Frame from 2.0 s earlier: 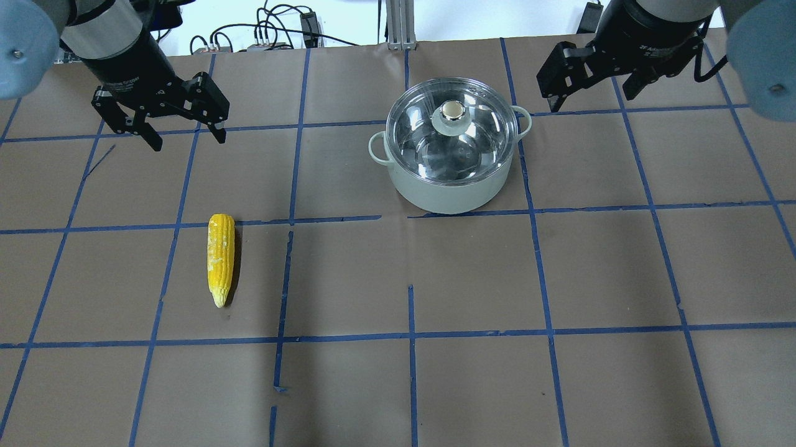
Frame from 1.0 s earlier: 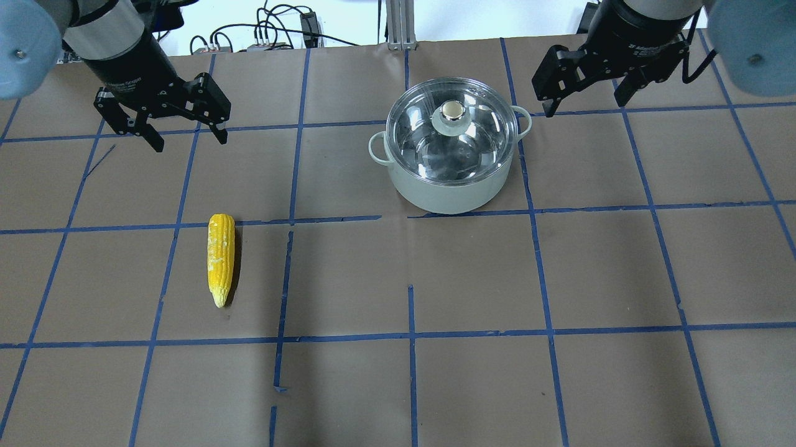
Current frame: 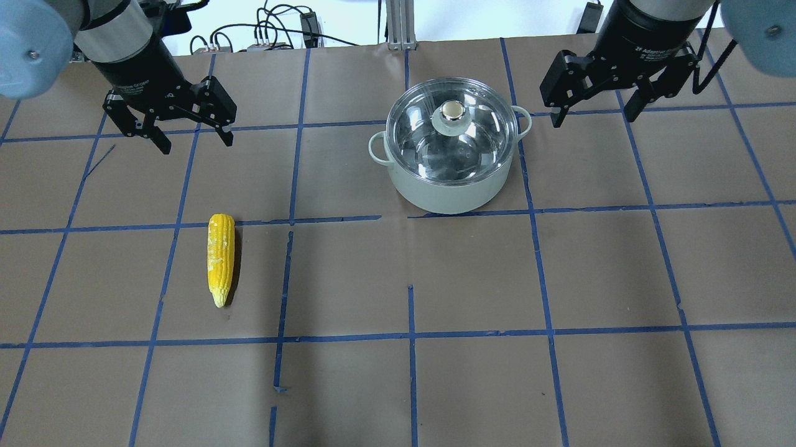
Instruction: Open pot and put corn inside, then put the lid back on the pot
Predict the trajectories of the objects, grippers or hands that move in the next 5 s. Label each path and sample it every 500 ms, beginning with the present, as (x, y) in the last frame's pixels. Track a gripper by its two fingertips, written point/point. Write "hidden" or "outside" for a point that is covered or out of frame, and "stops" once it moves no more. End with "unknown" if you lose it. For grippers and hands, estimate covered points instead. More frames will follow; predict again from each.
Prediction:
glass pot lid: (450, 128) (450, 128) (450, 128) (450, 128) (450, 128) (450, 128) (450, 128) (450, 128) (452, 128) (454, 126) (504, 97)
robot's left gripper: (171, 150)/(228, 142) (170, 150)/(228, 143) (174, 163)/(230, 156) (193, 199)/(244, 197) (186, 225)/(232, 226) (178, 236)/(222, 235) (188, 239)/(231, 233) (191, 242)/(233, 234) (195, 242)/(236, 232) (199, 240)/(236, 231) (211, 238)/(229, 234)
robot's right gripper: (554, 126)/(620, 123) (523, 116)/(583, 116) (479, 108)/(534, 108) (439, 102)/(490, 102) (426, 107)/(473, 107) (428, 114)/(472, 113) (431, 119)/(470, 117) (434, 123)/(469, 121) (439, 123)/(465, 121) (441, 118)/(467, 117) (483, 87)/(511, 84)

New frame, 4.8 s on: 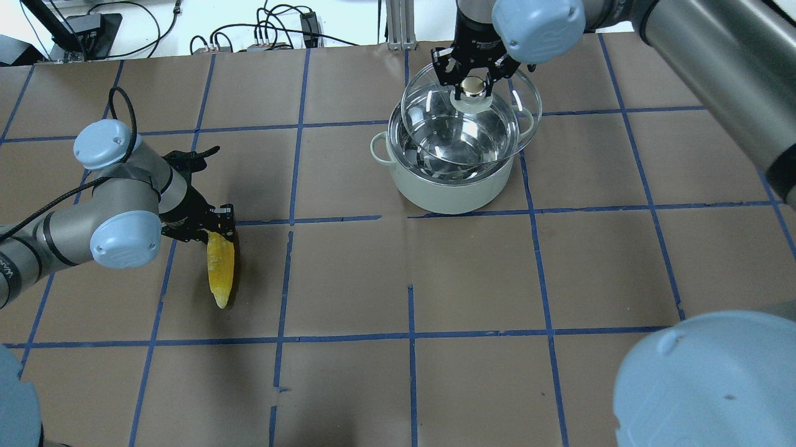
glass pot lid: (471, 108) (565, 79) (632, 77) (656, 82) (653, 83) (650, 82) (649, 80) (647, 79) (645, 78) (644, 77) (588, 77)
yellow corn cob: (220, 261) (217, 247) (237, 209) (297, 161) (354, 137) (390, 130) (416, 132) (433, 138) (446, 140) (460, 141) (461, 142)
robot's left gripper: (208, 242)/(232, 236) (207, 226)/(219, 224) (221, 191)/(234, 187) (282, 135)/(296, 129) (334, 115)/(348, 108) (379, 112)/(392, 104) (400, 116)/(411, 107) (405, 124)/(416, 116) (396, 128)/(430, 102) (366, 114)/(414, 93) (235, 114)/(292, 105)
robot's right gripper: (457, 100)/(485, 98) (556, 65)/(586, 61) (629, 61)/(663, 58) (641, 68)/(676, 66) (638, 69)/(672, 68) (636, 68)/(670, 66) (634, 65)/(668, 64) (634, 65)/(668, 63) (634, 64)/(668, 63) (632, 62)/(666, 61) (578, 63)/(610, 61)

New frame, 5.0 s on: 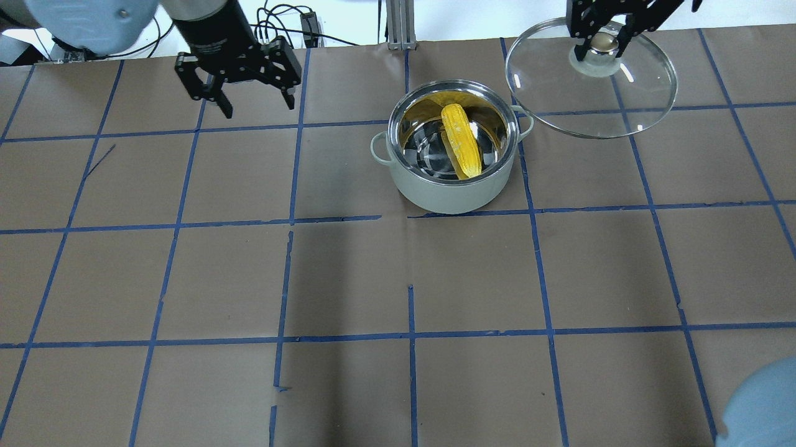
glass pot lid: (591, 76) (537, 92) (499, 108) (467, 118) (455, 123) (447, 128) (444, 131) (444, 132) (447, 131) (449, 128) (452, 123)
robot's left gripper: (241, 112)/(297, 103) (177, 145)/(237, 137) (159, 156)/(220, 147) (162, 164)/(221, 156) (166, 170)/(226, 161) (170, 178)/(229, 168) (174, 174)/(233, 165) (169, 170)/(228, 162) (169, 167)/(228, 158) stops
robot's right gripper: (581, 62)/(614, 61) (522, 78)/(553, 76) (480, 97)/(509, 95) (455, 109)/(483, 107) (440, 116)/(467, 114) (432, 122)/(458, 120) (427, 125)/(453, 124) (428, 126)/(454, 125) (431, 127)/(457, 126) (433, 124)/(459, 123) (437, 116)/(463, 115)

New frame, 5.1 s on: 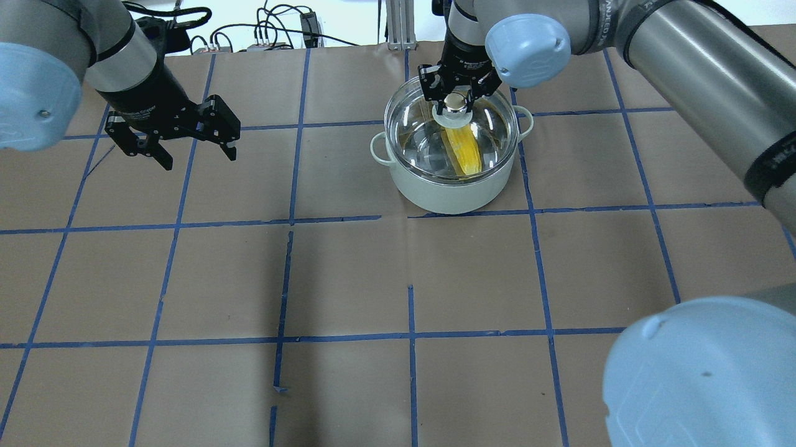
robot's right gripper: (438, 115)/(463, 114) (438, 116)/(463, 114) (438, 116)/(463, 114) (438, 116)/(463, 114) (432, 115)/(470, 113) (445, 100)/(487, 99) (510, 57)/(564, 54) (553, 72)/(613, 69) (562, 120)/(628, 118) (564, 165)/(632, 164) (571, 166)/(639, 162)

